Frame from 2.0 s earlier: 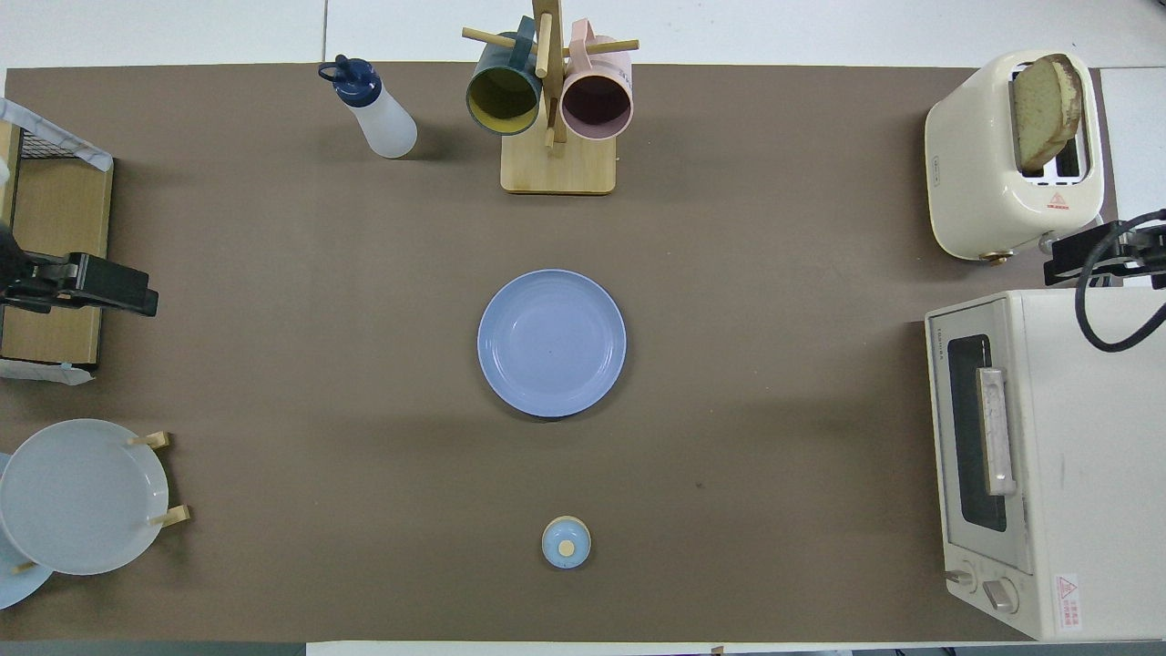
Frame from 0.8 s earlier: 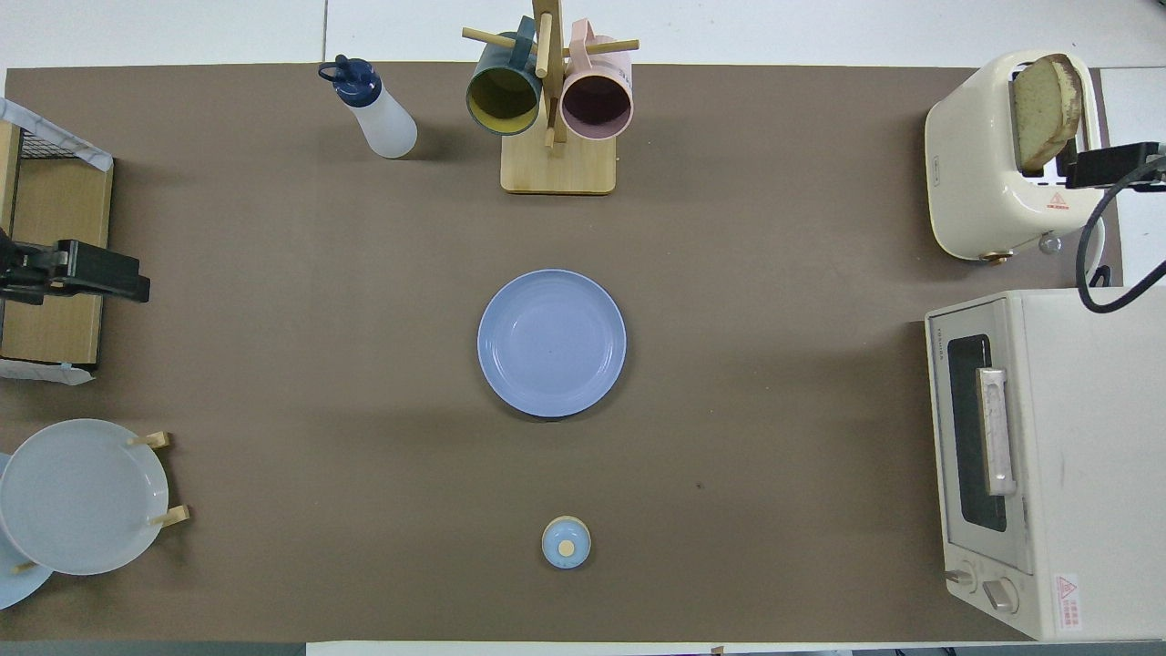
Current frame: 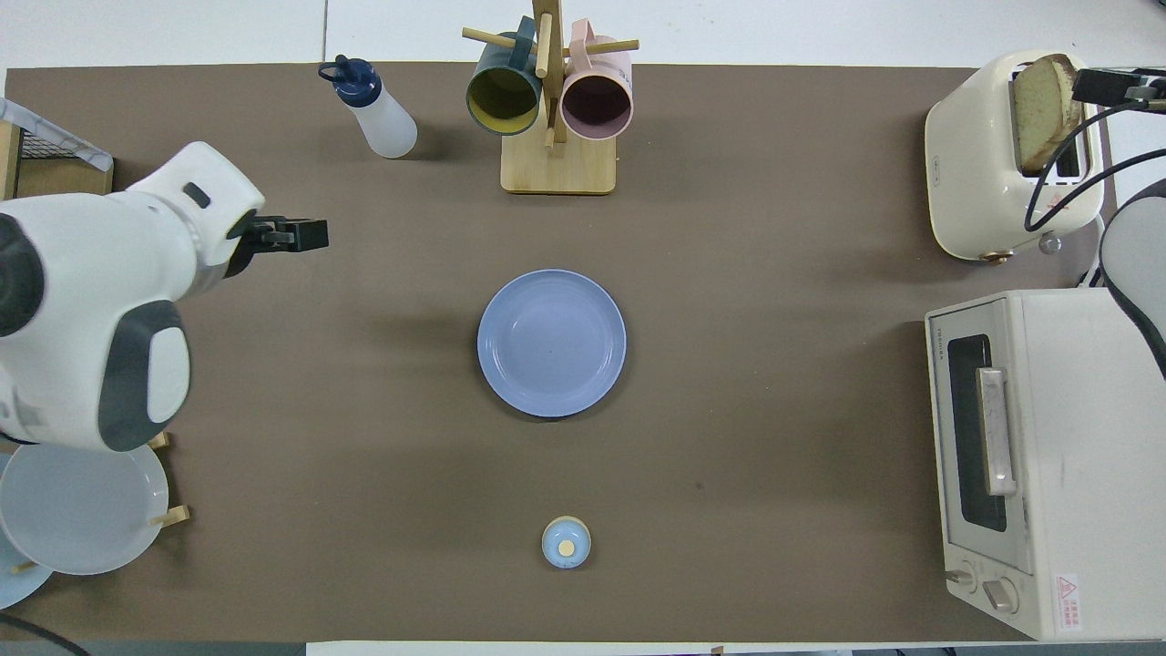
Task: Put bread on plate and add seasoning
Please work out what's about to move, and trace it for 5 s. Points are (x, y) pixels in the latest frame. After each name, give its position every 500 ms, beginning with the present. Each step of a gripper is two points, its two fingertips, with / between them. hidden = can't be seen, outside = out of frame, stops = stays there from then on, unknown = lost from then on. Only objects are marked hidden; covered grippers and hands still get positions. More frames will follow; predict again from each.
slice of bread: (1046, 111) (1046, 111) (1051, 110) (1076, 103) (984, 118) (772, 201) (594, 260) (532, 311) (537, 333) (554, 339) (556, 339)
seasoning bottle with blue cap: (375, 111) (375, 111) (375, 111) (375, 111) (375, 111) (375, 111) (374, 109) (372, 102) (370, 101) (354, 96) (320, 108)
robot's left gripper: (313, 223)/(235, 223) (409, 210)/(343, 208) (418, 171)/(354, 177) (420, 148)/(356, 154) (407, 126)/(341, 129) (399, 117)/(334, 120) (414, 113)/(351, 117) (395, 99)/(359, 101) (391, 96)/(361, 98) (375, 89)/(343, 93) (344, 107)/(308, 101)
robot's right gripper: outside/(1077, 76) (1108, 89)/(1031, 81) (1075, 92)/(1041, 91) (1101, 72)/(1091, 74) (1035, 76)/(1027, 79) (787, 166)/(779, 168) (579, 234)/(572, 233) (534, 293)/(528, 292) (545, 314)/(540, 313) (589, 325)/(584, 324) (608, 331)/(574, 325)

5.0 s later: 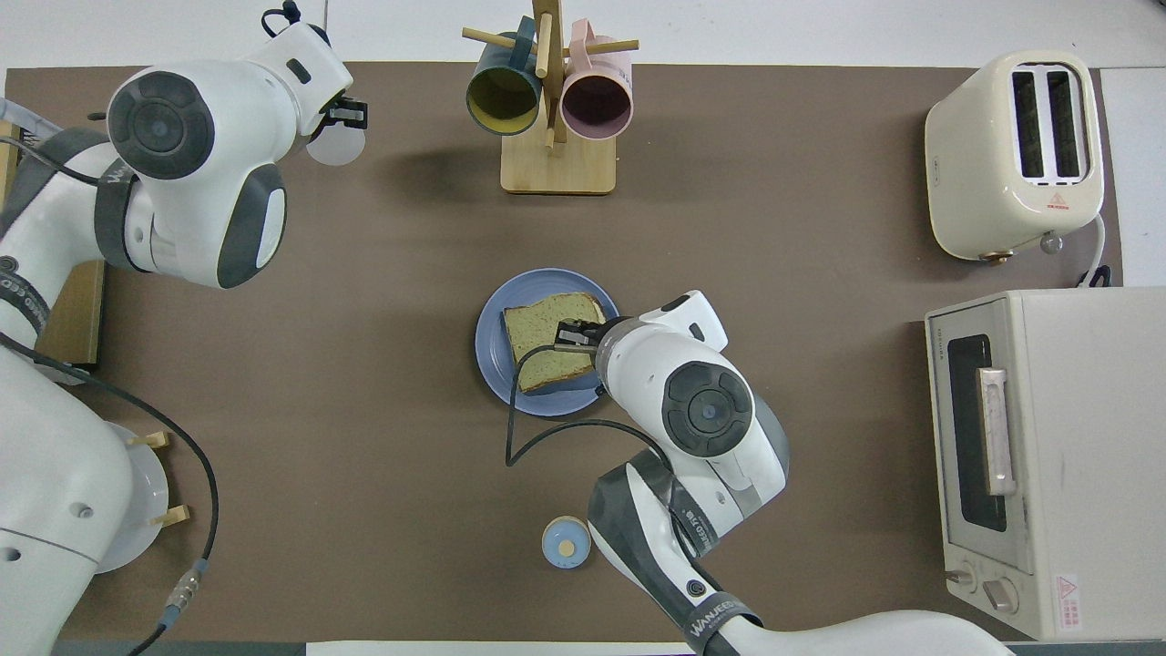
seasoning bottle with blue cap: (323, 102) (293, 165) (259, 268) (300, 348) (326, 388) (335, 405) stops
robot's left gripper: (343, 103)/(308, 98) (316, 180)/(280, 162) (268, 287)/(238, 255) (302, 387)/(284, 347) (320, 429)/(311, 387) (327, 438)/(322, 395) stops
robot's right gripper: (605, 330)/(577, 325) (641, 321)/(578, 306) (640, 302)/(573, 286) (624, 311)/(549, 280) (565, 338)/(487, 294) (434, 397)/(367, 369) (415, 421)/(357, 401) (392, 419)/(371, 411) (384, 413)/(383, 413) (402, 394)/(370, 382) (401, 388)/(368, 375)

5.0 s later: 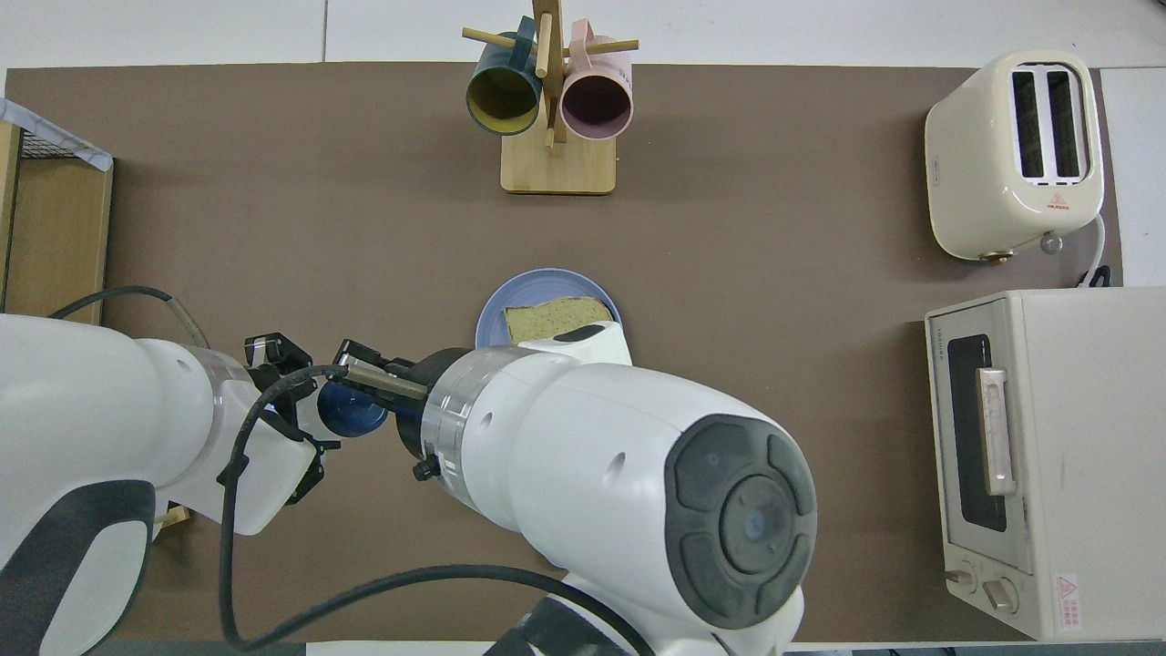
seasoning bottle with blue cap: (339, 406) (339, 406) (339, 399) (339, 395) (335, 389) (333, 386) (345, 398) (351, 409) (364, 401) (377, 391) (440, 352)
robot's left gripper: (328, 440)/(323, 397) (328, 440)/(323, 397) (330, 433)/(324, 389) (330, 431)/(323, 387) (327, 426)/(321, 382) (327, 424)/(320, 380) (330, 431)/(324, 387) (336, 442)/(331, 398) (331, 446)/(326, 403) (346, 424)/(335, 383) (403, 365)/(395, 328)
robot's right gripper: (404, 390)/(365, 374) (392, 382)/(380, 377) (394, 371)/(382, 364) (394, 368)/(382, 360) (390, 358)/(384, 352) (391, 349)/(387, 345) (410, 327)/(406, 323) (425, 313)/(416, 303) (586, 325)/(515, 273) (856, 293)/(768, 267) (1023, 320)/(924, 298)

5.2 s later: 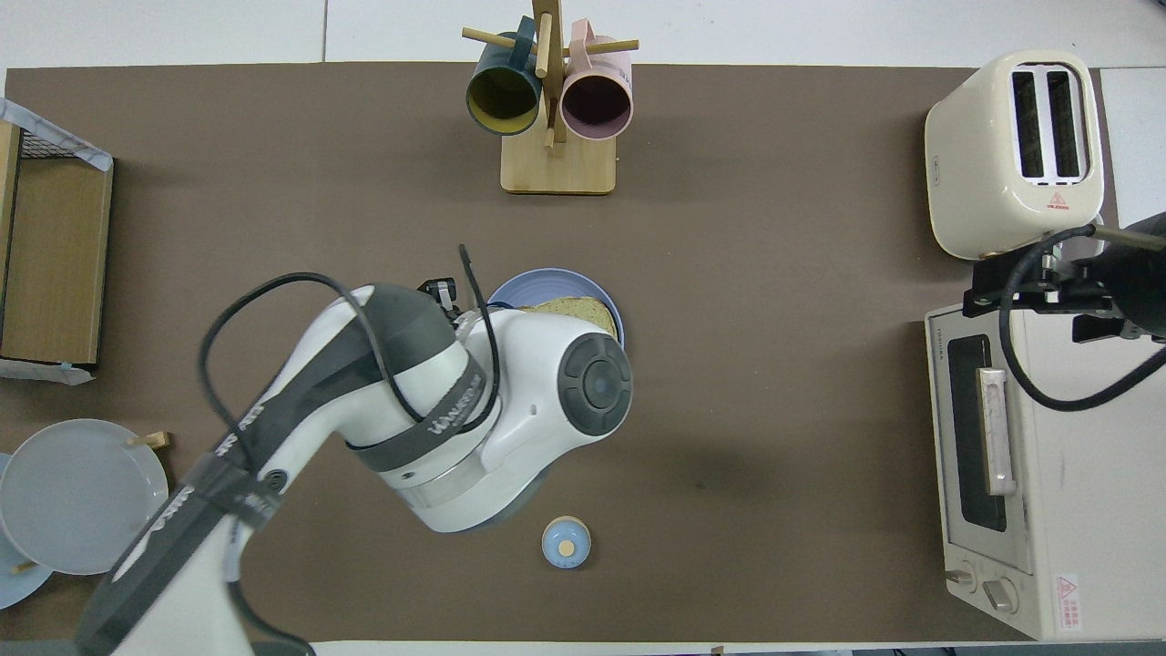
seasoning bottle with blue cap: (465, 337) (449, 311) (435, 311) (430, 303) (473, 314) (446, 292) (430, 277) (478, 304) (472, 300) (481, 306) (445, 299)
robot's left gripper: (419, 354)/(414, 319) (431, 324)/(430, 290) (404, 321)/(408, 287) (403, 306)/(414, 275) (452, 312)/(466, 282) (410, 285)/(422, 253) (407, 276)/(419, 245) (465, 306)/(480, 277) (403, 275)/(414, 244) (461, 307)/(474, 277) (428, 309)/(421, 276)
robot's right gripper: (1071, 328)/(970, 305) (1104, 316)/(999, 298) (1116, 325)/(1009, 308) (1135, 314)/(1033, 294) outside/(1080, 298) (1161, 312)/(1062, 299) stops

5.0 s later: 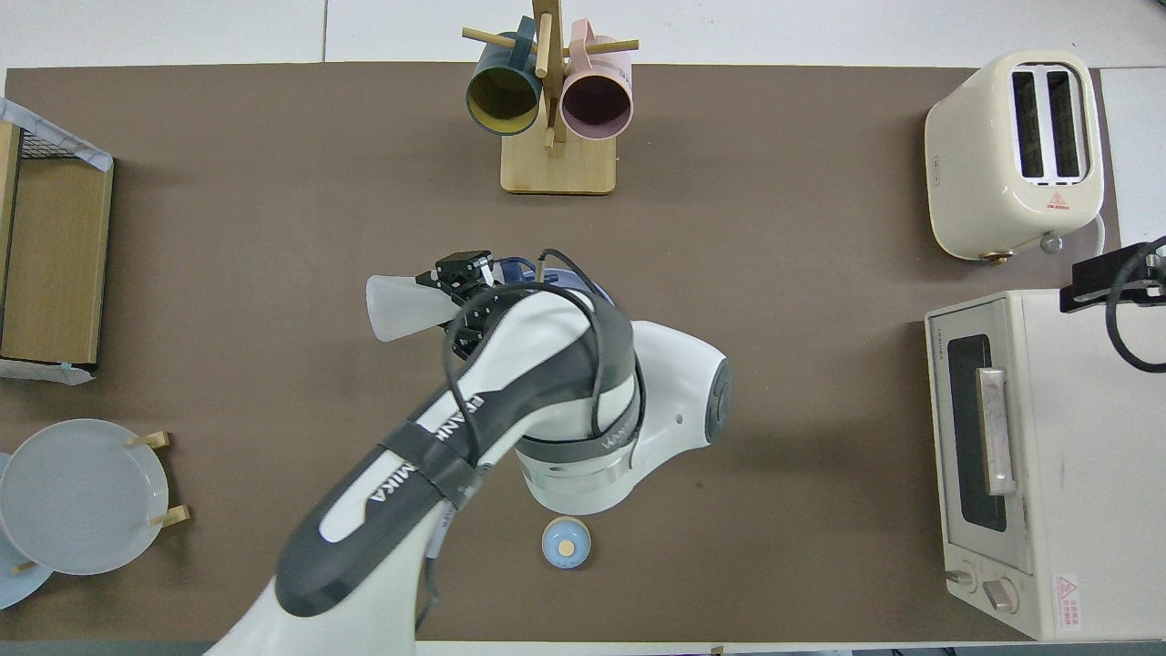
seasoning bottle with blue cap: (443, 299) (409, 212) (367, 169) (363, 139) (353, 115) (358, 105) (361, 113) stops
robot's left gripper: (427, 308)/(419, 275) (397, 251)/(369, 226) (384, 185)/(351, 171) (387, 139)/(355, 132) (371, 115)/(340, 108) (378, 103)/(348, 96) (380, 116)/(350, 108) (381, 119)/(348, 110) (388, 136)/(326, 121) (377, 172)/(316, 157) (398, 231)/(331, 211)

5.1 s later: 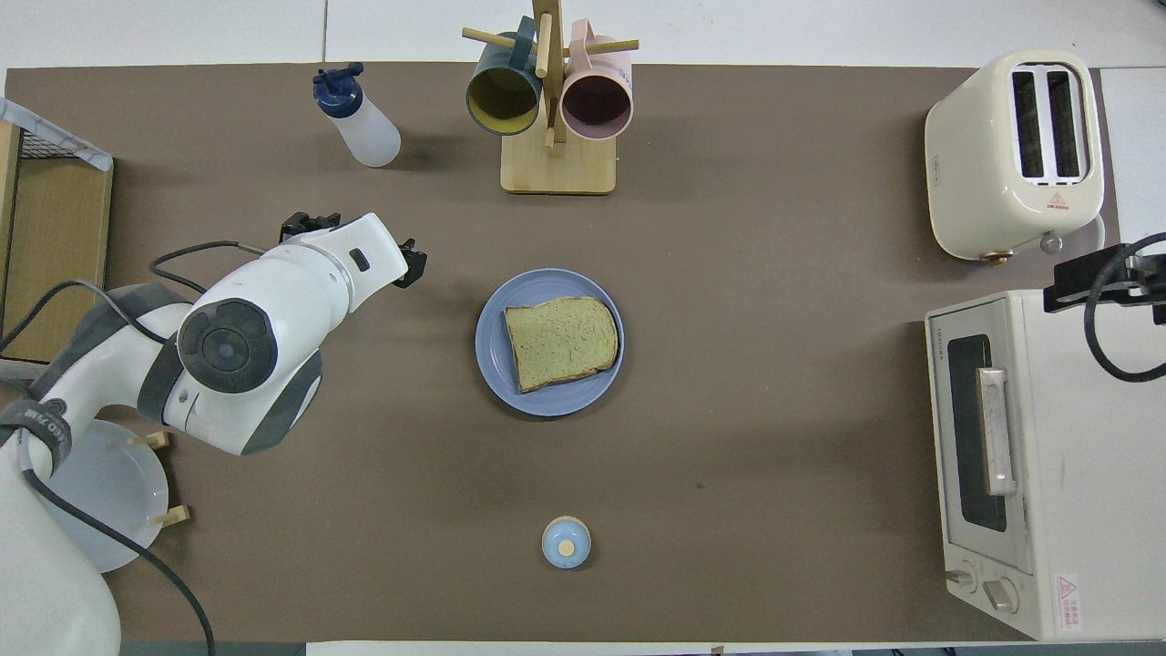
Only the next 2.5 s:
robot's left gripper: (406, 241)/(337, 220) (387, 239)/(303, 225) (301, 228)/(204, 214) (259, 233)/(158, 223) (141, 276)/(30, 280) (163, 298)/(59, 301)

